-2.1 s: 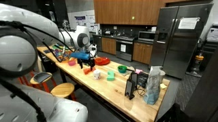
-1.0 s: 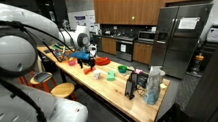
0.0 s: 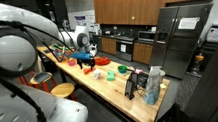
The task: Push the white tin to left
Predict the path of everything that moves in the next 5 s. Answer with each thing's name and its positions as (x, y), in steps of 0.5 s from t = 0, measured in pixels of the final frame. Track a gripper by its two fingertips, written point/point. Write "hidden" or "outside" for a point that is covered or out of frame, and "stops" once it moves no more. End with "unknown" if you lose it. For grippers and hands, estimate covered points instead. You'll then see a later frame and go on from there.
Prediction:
gripper: (92, 71)/(83, 69) (92, 71)/(82, 71) (93, 71)/(83, 71) (92, 71)/(82, 71) (91, 72)/(81, 71) (90, 73)/(80, 73) (90, 73)/(79, 73) (93, 68)/(83, 70) (93, 70)/(83, 72) (99, 72)/(90, 75) (111, 74)/(104, 76)

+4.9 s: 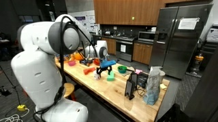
white tin: (97, 75) (97, 75) (97, 75) (97, 75) (97, 75) (97, 75) (96, 74) (94, 73) (93, 73) stops
gripper: (109, 75)/(101, 77) (112, 69)/(105, 71) (108, 67)/(101, 68) (107, 70)/(101, 70) (106, 76)/(100, 77) (102, 74)/(96, 76) (99, 73)/(94, 75) (98, 72)/(92, 74) (97, 71)/(91, 73) (105, 70)/(99, 72) (109, 70)/(103, 72)

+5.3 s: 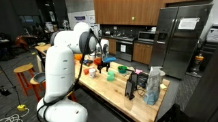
gripper: (107, 72)/(101, 73) (102, 73)/(97, 74) (100, 73)/(94, 74) (96, 73)/(92, 74) (93, 72)/(89, 74) (98, 68)/(94, 72) (105, 66)/(101, 71) (102, 64)/(97, 67) (97, 66)/(92, 67) (96, 67)/(91, 68) (88, 68)/(85, 68)

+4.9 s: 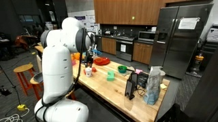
white tin: (89, 72) (89, 72) (89, 72) (89, 72) (89, 72) (89, 72) (89, 71) (90, 70) stops
gripper: (91, 68)/(87, 68) (86, 69)/(83, 69) (89, 72)/(86, 72) (88, 73)/(85, 72) (85, 73)/(83, 71) (84, 73)/(83, 73) (85, 73)/(85, 75) (87, 72)/(88, 75) (88, 71)/(89, 75) (89, 70)/(90, 74) (90, 70)/(91, 75)

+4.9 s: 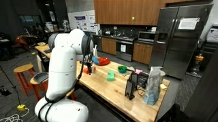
gripper: (89, 70)/(90, 75) (91, 69)/(92, 73) (93, 67)/(94, 71) (97, 67)/(96, 72) (98, 69)/(96, 74) (97, 70)/(94, 74) (97, 70)/(94, 74) (99, 68)/(94, 73) (99, 69)/(94, 74) (98, 70)/(92, 74) (98, 70)/(92, 74)

